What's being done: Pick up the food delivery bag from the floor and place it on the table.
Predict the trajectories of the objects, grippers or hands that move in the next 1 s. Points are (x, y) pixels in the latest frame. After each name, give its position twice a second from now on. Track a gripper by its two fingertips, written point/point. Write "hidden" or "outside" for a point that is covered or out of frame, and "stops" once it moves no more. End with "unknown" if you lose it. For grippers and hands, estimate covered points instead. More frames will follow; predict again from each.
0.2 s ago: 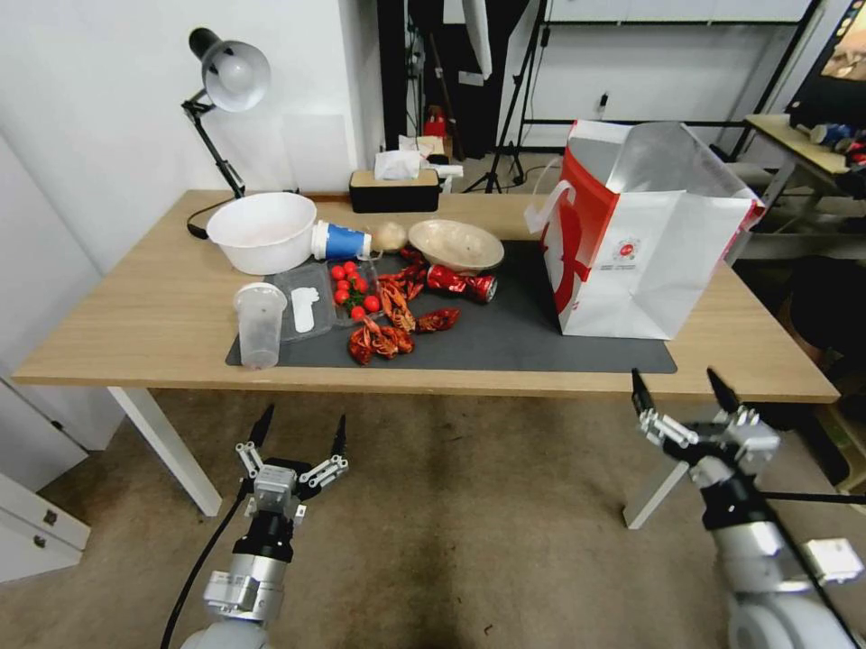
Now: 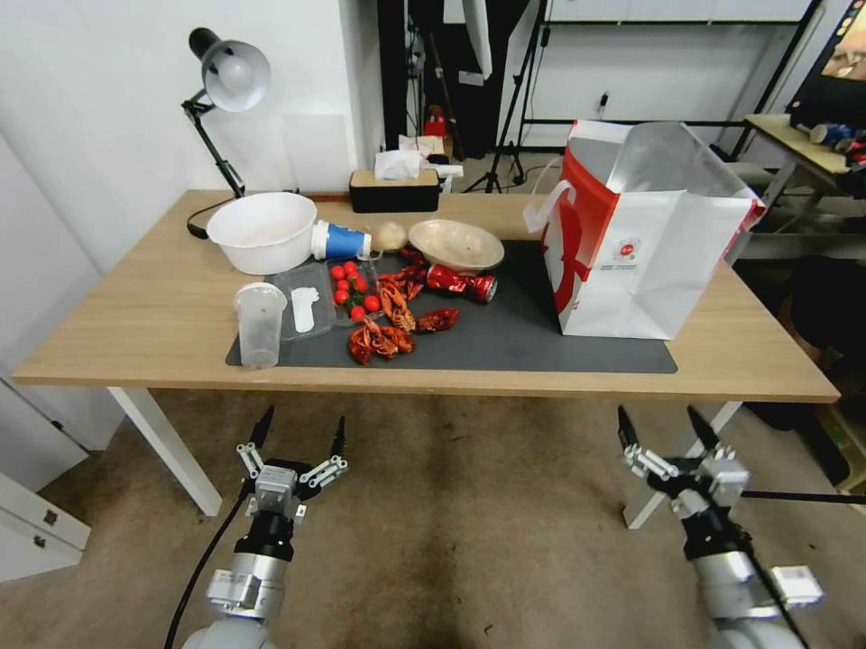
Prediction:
robot's right gripper: (688, 410)/(621, 411) (681, 428)/(617, 428) (683, 418)/(618, 419)

